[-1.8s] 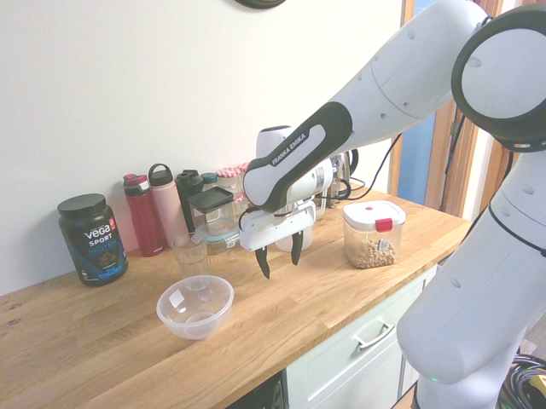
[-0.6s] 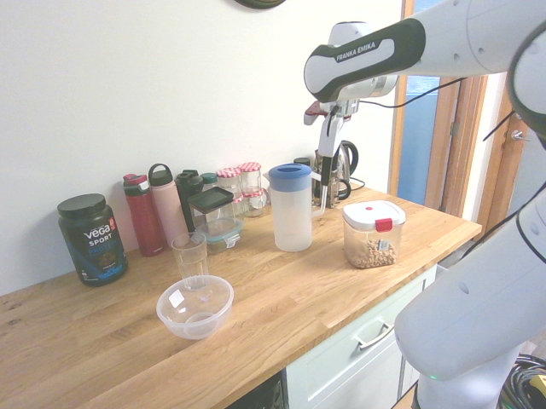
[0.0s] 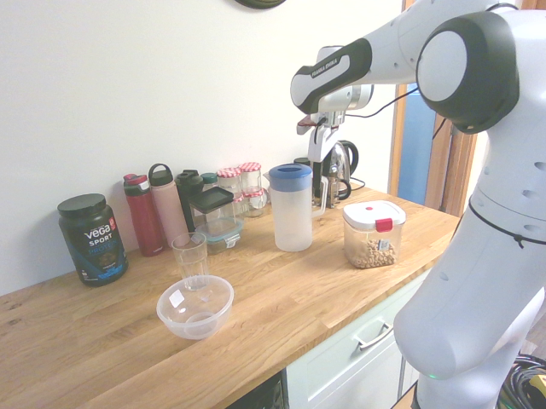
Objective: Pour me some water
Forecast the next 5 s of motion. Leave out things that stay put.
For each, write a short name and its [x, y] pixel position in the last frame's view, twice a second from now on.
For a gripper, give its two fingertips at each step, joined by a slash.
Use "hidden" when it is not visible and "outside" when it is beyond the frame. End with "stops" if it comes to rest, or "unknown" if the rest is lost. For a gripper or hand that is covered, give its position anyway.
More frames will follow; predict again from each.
translucent pitcher with blue lid: [293, 208] [293, 208] [293, 208] [293, 207] [294, 205] [299, 203] [285, 198] [258, 202] [254, 215] [250, 228] [248, 229]
robot gripper: [317, 189]/[327, 176] [312, 196]/[325, 182] [313, 197]/[323, 186] [315, 196]/[320, 190] [317, 197]/[321, 192] [320, 191]/[323, 187] [306, 181]/[309, 178] [280, 181]/[284, 177] [272, 192]/[275, 187] [265, 202]/[267, 197] [259, 204]/[262, 198]

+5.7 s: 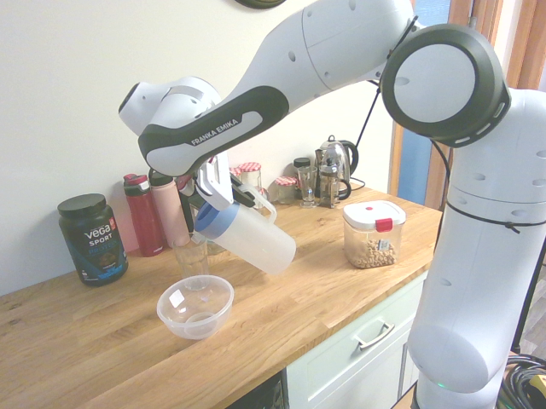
translucent pitcher with blue lid: [246, 232] [245, 223] [244, 214] [247, 205] [263, 197] [276, 194] [284, 197] [289, 201] [291, 207] stops
robot gripper: [252, 206]/[254, 200] [253, 196]/[256, 190] [255, 185]/[258, 180] [260, 177]/[264, 172] [282, 179]/[287, 175] [299, 183]/[305, 179] [304, 189]/[310, 185] [308, 194]/[314, 191] [308, 198]/[318, 193] [307, 200]/[326, 189] [305, 201]/[332, 187]

